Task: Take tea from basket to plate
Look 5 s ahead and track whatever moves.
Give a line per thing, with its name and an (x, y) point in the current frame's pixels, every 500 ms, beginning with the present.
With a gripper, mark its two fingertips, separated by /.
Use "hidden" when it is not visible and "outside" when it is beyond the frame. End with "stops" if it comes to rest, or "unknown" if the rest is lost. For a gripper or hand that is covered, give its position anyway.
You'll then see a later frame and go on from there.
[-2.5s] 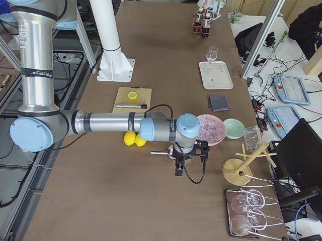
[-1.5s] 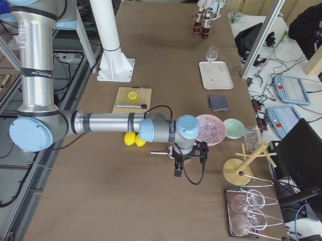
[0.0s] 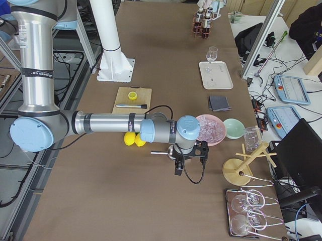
tea bottle with white cap: (206, 26) (206, 26) (206, 26) (206, 26) (206, 26) (206, 26) (206, 25) (205, 24) (204, 23) (195, 24) (186, 27)
copper wire basket: (203, 24) (203, 24) (203, 24) (203, 24) (203, 24) (203, 24) (202, 23) (200, 21) (199, 20) (189, 20) (180, 22)
tea bottle with white cap: (198, 22) (198, 22) (198, 22) (198, 22) (198, 22) (198, 22) (197, 21) (196, 19) (194, 17) (185, 17) (175, 19)
tea bottle with white cap: (207, 19) (207, 19) (207, 19) (207, 19) (207, 19) (207, 19) (207, 18) (205, 15) (203, 13) (195, 13) (188, 14)
robot's left gripper: outside outside outside outside outside outside (203, 0)/(210, 1) (205, 2)/(207, 2) outside outside outside
robot's right gripper: (179, 154)/(177, 171) (180, 152)/(178, 170) (180, 151)/(179, 168) (180, 150)/(179, 167) (180, 148)/(179, 165) (179, 148)/(179, 165) (179, 149)/(178, 166) (179, 149)/(178, 166) (179, 149)/(178, 166) (179, 149)/(178, 165) (179, 146)/(178, 163)

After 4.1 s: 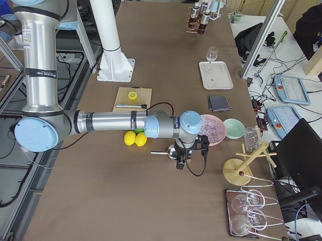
tea bottle with white cap: (204, 23) (192, 24) (186, 29) (185, 38) (185, 47) (186, 54) (187, 58) (187, 62) (184, 63) (181, 64) (179, 65)
copper wire basket: (198, 20) (187, 20) (180, 24) (179, 32) (178, 41) (179, 48) (180, 53) (179, 57) (176, 58) (173, 59) (171, 59)
tea bottle with white cap: (194, 17) (182, 17) (175, 21) (174, 29) (174, 37) (174, 44) (175, 50) (174, 54) (171, 55) (168, 56) (165, 57)
tea bottle with white cap: (203, 12) (193, 13) (187, 16) (187, 23) (186, 31) (186, 37) (186, 43) (185, 47) (182, 49) (179, 50) (177, 51)
robot's left gripper: outside outside outside (181, 2)/(184, 2) (179, 15)/(182, 15) (177, 27)/(180, 28) (177, 34)/(179, 34) (176, 34)/(179, 35) (173, 38)/(176, 39) (172, 38)/(174, 38) (170, 37)/(173, 38)
robot's right gripper: (179, 149)/(178, 166) (179, 149)/(178, 165) (179, 144)/(179, 160) (184, 132)/(186, 148) (184, 122)/(190, 137) (182, 116)/(190, 128) (178, 101)/(188, 113) (175, 87)/(186, 96) (169, 79)/(179, 86) (170, 72)/(181, 78) (173, 65)/(183, 71)

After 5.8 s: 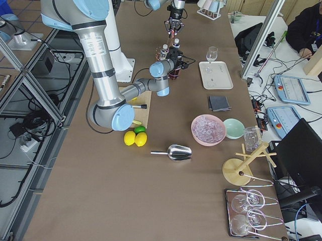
tea bottle with white cap: (176, 66) (176, 66) (176, 66) (176, 65) (176, 64) (176, 62) (177, 62) (186, 63) (195, 64) (207, 68) (216, 66)
copper wire basket: (169, 60) (169, 60) (169, 60) (169, 60) (169, 60) (170, 60) (170, 59) (174, 54) (177, 49) (184, 39) (192, 31)
tea bottle with white cap: (163, 57) (163, 57) (163, 57) (163, 57) (164, 57) (164, 57) hidden hidden hidden (180, 36) (187, 29)
tea bottle with white cap: (175, 52) (175, 52) (175, 52) (175, 52) (175, 52) (175, 52) (176, 51) (179, 46) (183, 42) (189, 30) (197, 24)
robot's left gripper: (169, 39)/(172, 39) (169, 39)/(172, 39) (169, 39)/(172, 39) (169, 39)/(172, 39) (169, 39)/(172, 39) (169, 39)/(172, 39) (169, 39)/(172, 39) (170, 39)/(172, 39) (173, 36)/(176, 36) (182, 16)/(185, 16) (190, 6)/(192, 6)
robot's right gripper: (177, 56)/(187, 62) (175, 54)/(185, 60) (174, 51)/(183, 58) (176, 52)/(183, 57) (178, 53)/(182, 56) (178, 51)/(181, 53) (176, 42)/(180, 44) (182, 34)/(185, 37) (195, 38)/(199, 41) (213, 50)/(217, 53) (232, 53)/(235, 56)

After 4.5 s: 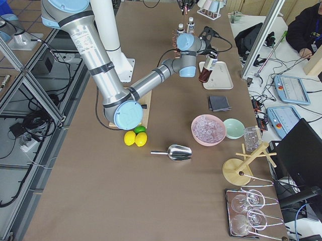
tea bottle with white cap: (208, 68) (216, 66) (224, 66) (221, 68) (219, 70) (216, 70) stops
copper wire basket: (185, 38) (192, 31) (199, 25) (202, 23) (205, 22) stops
tea bottle with white cap: (180, 36) (187, 29) (194, 22) (198, 21) (200, 20) stops
tea bottle with white cap: (190, 30) (197, 24) (204, 18) (207, 17) stops
robot's left gripper: (182, 16)/(185, 16) (190, 6)/(193, 6) (197, 3)/(200, 3) outside outside outside outside outside outside outside outside
robot's right gripper: (213, 51)/(217, 53) (232, 53)/(235, 56) (228, 51)/(231, 54) (224, 56)/(227, 59) (222, 58)/(224, 61) (219, 58)/(222, 61) (216, 54)/(222, 62) (210, 52)/(217, 61) (199, 53)/(206, 62) (188, 62)/(196, 72) (187, 83)/(194, 95)

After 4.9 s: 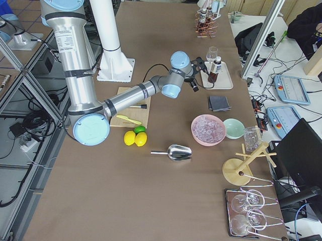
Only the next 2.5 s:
robot's left gripper: outside outside outside/(177, 1) outside/(175, 2) outside/(173, 2) outside
robot's right gripper: (188, 78)/(195, 89) (181, 110)/(185, 124) (177, 135)/(177, 151) (166, 157)/(163, 174) (163, 162)/(159, 179) (163, 162)/(159, 179)

